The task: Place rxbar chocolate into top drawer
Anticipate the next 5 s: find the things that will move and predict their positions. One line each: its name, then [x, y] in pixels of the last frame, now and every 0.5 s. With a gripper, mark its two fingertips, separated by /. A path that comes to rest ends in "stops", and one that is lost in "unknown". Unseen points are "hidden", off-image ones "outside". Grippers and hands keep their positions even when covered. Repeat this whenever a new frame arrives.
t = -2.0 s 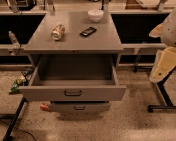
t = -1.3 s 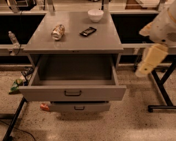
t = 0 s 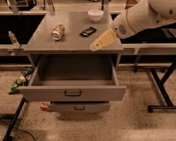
robot gripper: [92, 49]/[93, 46] [93, 41]/[92, 39] [88, 37]/[88, 35] [84, 36]/[83, 33] [82, 35]/[82, 33] [81, 35]/[81, 32] [79, 33]/[79, 31] [79, 34]/[78, 32] [79, 35]/[79, 33] [80, 35]/[81, 33] [81, 34]/[84, 31]

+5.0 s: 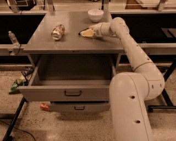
black rxbar chocolate bar: [87, 32] [92, 27] [96, 29] [98, 35] [97, 41] [97, 44] [96, 51] [93, 60] [87, 70] [85, 70] [84, 71]
robot gripper: [81, 34]/[84, 31] [87, 29]/[89, 26] [91, 31]/[93, 28] [94, 37]/[96, 34] [93, 43]/[95, 40] [92, 47]/[94, 43] [91, 54]/[93, 50] [88, 62]/[90, 59] [83, 70]/[85, 68] [81, 71]/[83, 69] [79, 72]/[81, 70]

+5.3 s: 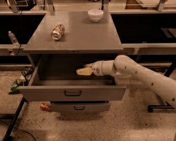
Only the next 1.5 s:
black rxbar chocolate bar: [83, 71] [83, 79] [83, 82] [83, 82]
robot gripper: [77, 72]/[79, 70] [80, 73]/[81, 71] [84, 68]/[85, 66] [87, 63]/[89, 60]

